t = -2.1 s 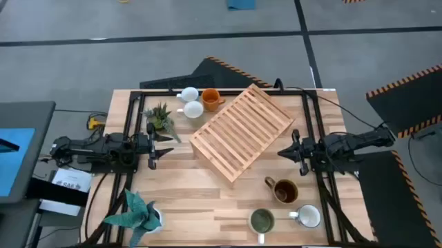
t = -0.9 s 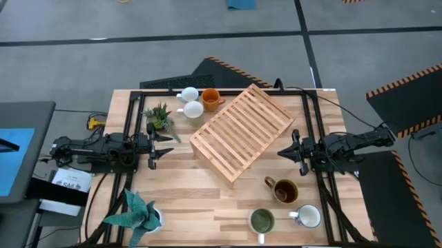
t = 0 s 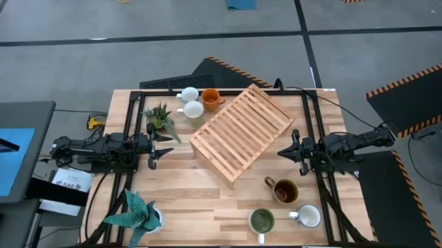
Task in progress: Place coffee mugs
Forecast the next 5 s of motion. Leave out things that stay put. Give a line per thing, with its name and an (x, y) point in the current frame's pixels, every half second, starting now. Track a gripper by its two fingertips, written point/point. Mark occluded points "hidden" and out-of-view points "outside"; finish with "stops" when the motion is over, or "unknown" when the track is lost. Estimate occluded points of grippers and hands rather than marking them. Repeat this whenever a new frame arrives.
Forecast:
robot's left gripper: (174, 140)/(174, 149) (174, 140)/(174, 149) (174, 140)/(174, 149) (163, 127)/(163, 135) (157, 104)/(157, 108) (177, 103)/(182, 105) (190, 104)/(195, 104) (183, 96)/(190, 99) (184, 107)/(191, 109) stops

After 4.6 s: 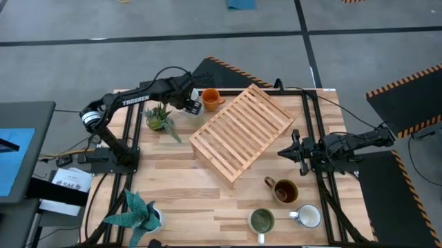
pale green mug with white interior: (193, 114) (192, 114) (191, 115) (205, 85) (243, 91) (250, 99) (251, 97) (252, 96) (253, 94) stops
robot's left gripper: (184, 104)/(191, 107) (186, 106)/(191, 109) (185, 105)/(185, 105) (196, 71)/(196, 71) (237, 84)/(237, 84) (243, 88)/(243, 88) (243, 87)/(244, 88) (246, 84)/(247, 85) (246, 82)/(249, 85) (247, 77)/(252, 82) (237, 66)/(242, 72)

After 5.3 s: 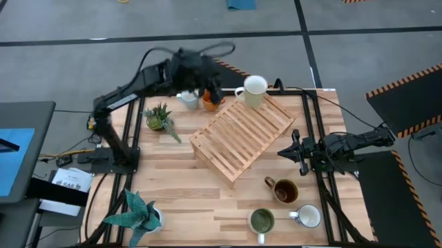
brown and teal mug: (283, 191) (283, 191) (283, 191) (283, 191) (283, 191) (283, 191) (283, 191) (281, 178) (277, 153) (274, 125) (278, 108)
robot's left gripper: (221, 74)/(226, 80) (195, 98)/(197, 106) (173, 93)/(175, 101) (174, 95)/(176, 102) stops
robot's right gripper: (278, 154)/(278, 153) (278, 154)/(278, 153) (325, 114)/(324, 114) (289, 124)/(288, 123) (288, 160)/(289, 159) (293, 184)/(300, 177) (289, 187)/(296, 179) (288, 191)/(293, 185) (296, 183)/(297, 181) (285, 119)/(286, 118) (283, 109)/(284, 109)

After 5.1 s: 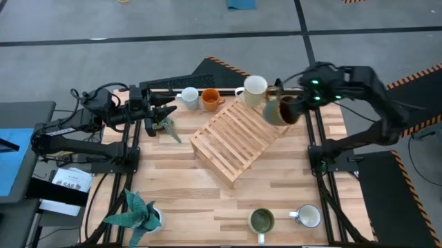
robot's left gripper: (175, 98)/(177, 105) (175, 96)/(177, 104) (175, 96)/(177, 104) (175, 96)/(177, 104) (175, 96)/(177, 104) (175, 96)/(177, 104) (175, 96)/(177, 104) (175, 96)/(177, 104) (175, 96)/(177, 104) (175, 96)/(177, 104) (177, 80)/(181, 85)
robot's right gripper: (291, 109)/(292, 109) (299, 110)/(301, 110) (293, 110)/(295, 109) (286, 108)/(291, 108) (287, 103)/(292, 103) (288, 94)/(293, 94) (285, 82)/(289, 81) (278, 79)/(282, 77) (276, 77)/(279, 75) (275, 74)/(278, 72) (281, 74)/(284, 71)

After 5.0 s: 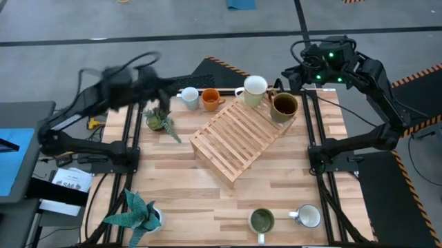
light blue mug: (189, 98) (189, 98) (189, 98) (189, 98) (189, 98) (190, 92) (202, 97) (230, 120) (247, 131) (256, 133) (258, 133)
robot's left gripper: (177, 80)/(181, 85) (186, 96)/(189, 100) (191, 94)/(194, 99) (192, 98)/(194, 103) (191, 101)/(194, 106) (189, 101)/(189, 101) (199, 102)/(199, 102) (231, 132)/(231, 132) (246, 138)/(246, 139) (252, 142)/(252, 142) (254, 140)/(254, 141)

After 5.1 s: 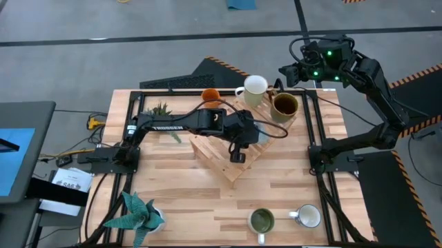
light blue mug: (258, 133) (258, 134) (258, 134) (266, 134) (269, 134) (269, 134) (269, 134) (268, 133) (266, 129) stops
robot's left gripper: (254, 139)/(254, 140) (256, 134)/(255, 141) (262, 133)/(261, 142) (267, 130)/(265, 139) (250, 103)/(251, 113) (208, 81)/(209, 89) (198, 87)/(199, 94) stops
robot's right gripper: (278, 70)/(281, 69) (278, 70)/(281, 69) (278, 70)/(281, 69) (278, 70)/(281, 69) (277, 71)/(280, 69) (274, 130)/(273, 126) (264, 160)/(265, 158) (266, 150)/(266, 150) (263, 138)/(263, 138) (253, 133)/(254, 132) (249, 99)/(251, 97)

